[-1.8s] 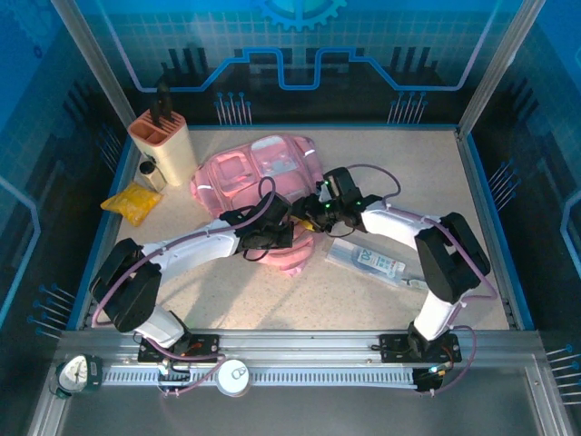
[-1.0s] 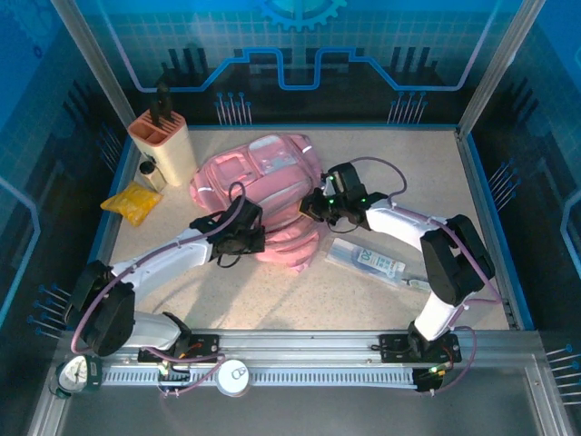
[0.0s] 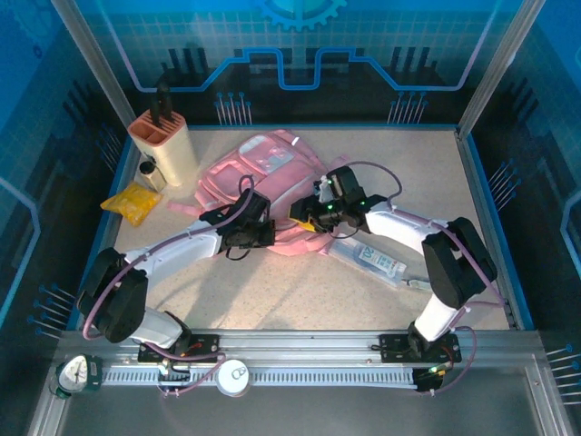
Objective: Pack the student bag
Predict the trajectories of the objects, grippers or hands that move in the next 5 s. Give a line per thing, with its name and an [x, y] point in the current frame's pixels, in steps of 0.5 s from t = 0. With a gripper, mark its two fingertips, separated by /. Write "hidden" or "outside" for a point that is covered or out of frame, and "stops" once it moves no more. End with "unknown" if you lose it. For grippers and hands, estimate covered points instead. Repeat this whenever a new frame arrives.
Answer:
long clear pencil pack: [367, 261] [368, 260] [368, 260] [368, 260] [367, 260] [367, 260] [366, 260] [354, 272] [357, 272] [341, 278] [341, 278]
robot's left gripper: [271, 237]/[271, 237] [265, 233]/[265, 233] [240, 219]/[240, 219] [227, 212]/[233, 211] [249, 233]/[263, 230] [305, 259]/[318, 258] [315, 263]/[323, 261] [315, 262]/[321, 260] [320, 267]/[326, 265] [316, 264]/[320, 262] [316, 265]/[318, 264]
robot's right gripper: [289, 217]/[299, 224] [291, 216]/[292, 216] [292, 215]/[293, 215] [292, 214]/[295, 215] [332, 224]/[347, 230] [359, 256]/[376, 267] [353, 267]/[371, 276] [339, 268]/[361, 277] [347, 265]/[371, 272] [336, 280]/[358, 284] [341, 282]/[357, 284]

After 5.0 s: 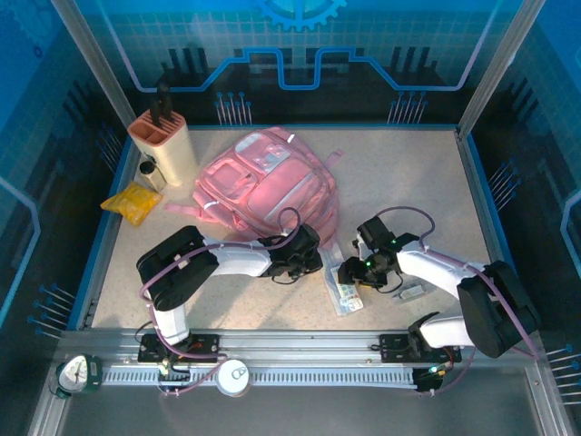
pink backpack: [267, 189] [267, 189] [267, 189] [267, 189] [267, 189] [268, 189] [269, 191] [271, 194] [277, 207] stops
long clear pencil pack: [341, 278] [333, 281] [340, 270] [346, 247] [348, 235] [348, 232] [339, 227] [327, 221] [295, 209] [286, 208] [285, 203]
robot's left gripper: [316, 265]/[318, 264] [316, 265]/[318, 264] [312, 264]/[315, 263] [293, 220]/[306, 223] [287, 208]/[303, 219] [288, 199]/[304, 211] [292, 199]/[293, 200] [277, 176]/[278, 176] [278, 182]/[279, 182] stops
robot's right gripper: [341, 282]/[357, 284] [334, 283]/[342, 284] [345, 273]/[346, 273] [356, 249]/[357, 249] [354, 239]/[355, 240] [355, 237]/[356, 237] [356, 236]/[357, 236] [334, 227]/[335, 227] [294, 210]/[301, 212] [302, 237]/[308, 237] [293, 228]/[295, 228]

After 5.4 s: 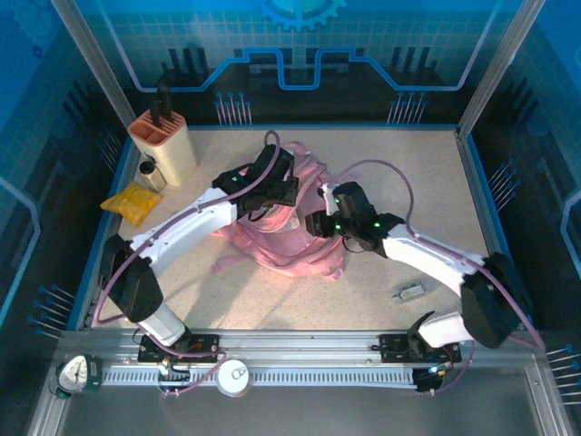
pink backpack: [280, 209] [283, 203] [284, 201] [285, 200] [286, 199] [287, 199] [293, 198] [298, 198] stops
robot's left gripper: [288, 188]/[289, 188] [307, 194]/[320, 194] [253, 219]/[273, 213] [235, 233]/[250, 223] [243, 226]/[254, 218] [252, 218]/[252, 218] [258, 216]/[258, 215] [265, 217]/[266, 217] stops
robot's right gripper: [308, 220]/[319, 217] [327, 225]/[357, 217] [326, 240]/[355, 233] [309, 253]/[335, 244] [306, 254]/[333, 247] [304, 255]/[331, 247] [279, 252]/[296, 245] [268, 240]/[279, 237] [271, 234]/[279, 232] [274, 231]/[276, 231] [281, 234]/[281, 234]

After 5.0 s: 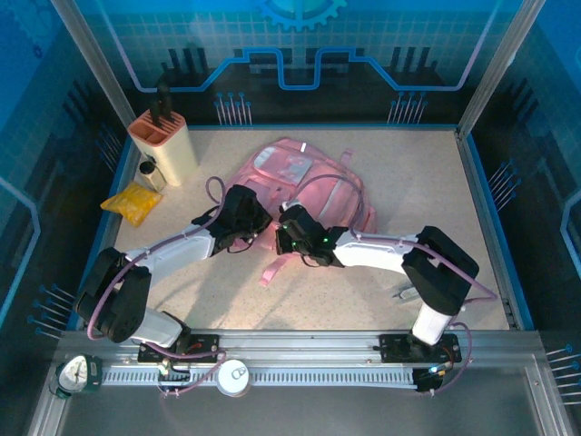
pink backpack: [300, 199] [301, 199] [301, 199] [305, 199] [314, 199] [316, 206] [316, 206] [307, 208] [304, 209] [310, 208] [310, 209]
robot's left gripper: [268, 219]/[268, 219] [268, 220]/[268, 220] [268, 221]/[268, 221] [265, 216]/[265, 216] [268, 201]/[272, 198] [275, 236]/[285, 227] [290, 239]/[294, 236] [272, 225]/[272, 224] [259, 215]/[259, 215] [251, 218]/[262, 209] [276, 245]/[288, 234]
robot's right gripper: [281, 234]/[282, 234] [302, 245]/[302, 245] [297, 246]/[299, 246] [321, 245]/[321, 245] [320, 255]/[320, 255] [309, 262]/[309, 262] [308, 261]/[308, 261] [322, 252]/[322, 252] [325, 256]/[325, 256] [311, 258]/[312, 258] [311, 259]/[311, 259]

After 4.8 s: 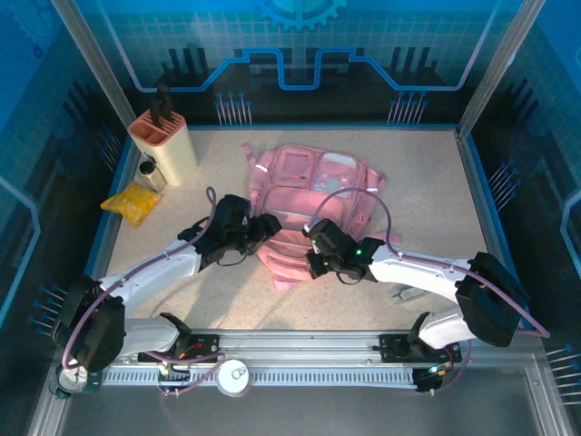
pink backpack: [310, 209] [310, 209] [309, 209] [308, 208] [302, 210] [295, 211] [292, 211] [291, 211] [287, 212] [282, 214] [278, 216]
robot's left gripper: [266, 239]/[279, 227] [286, 252]/[299, 240] [296, 246]/[299, 244] [286, 239]/[286, 239] [267, 234]/[268, 234] [255, 232]/[256, 232] [240, 235]/[256, 225] [249, 243]/[279, 233] [254, 247]/[285, 239] [251, 254]/[284, 247] [259, 258]/[292, 249]
robot's right gripper: [311, 258]/[311, 258] [310, 259]/[311, 259] [312, 259]/[313, 259] [323, 255]/[323, 255] [336, 244]/[336, 244] [343, 228]/[343, 228] [328, 219]/[342, 219] [309, 215]/[322, 216] [309, 219]/[310, 220] [298, 226]/[298, 226] [296, 227]/[296, 228]

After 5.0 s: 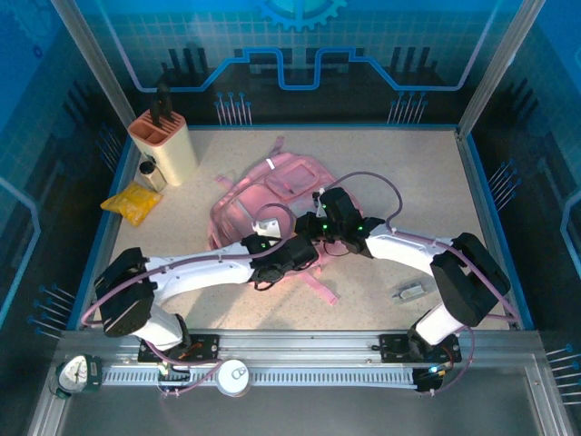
pink backpack: [278, 216] [278, 216] [277, 216] [275, 216] [275, 216] [274, 216] [276, 216] [282, 214] [289, 213] [297, 214] [304, 216]
robot's left gripper: [259, 258]/[292, 249] [257, 258]/[288, 245] [254, 262]/[284, 247] [244, 269]/[277, 257] [253, 258]/[283, 243] [261, 257]/[278, 249] [275, 254]/[276, 253] [262, 254]/[262, 254] [279, 248]/[279, 248] [312, 252]/[312, 252] [313, 255]/[313, 255]
robot's right gripper: [295, 227]/[296, 227] [295, 227]/[295, 227] [294, 227]/[294, 227] [291, 223]/[291, 223] [290, 223]/[290, 223] [289, 223]/[289, 223] [289, 223]/[290, 223] [300, 218]/[300, 218] [311, 198]/[321, 202] [329, 233]/[337, 240] [326, 234]/[328, 236]

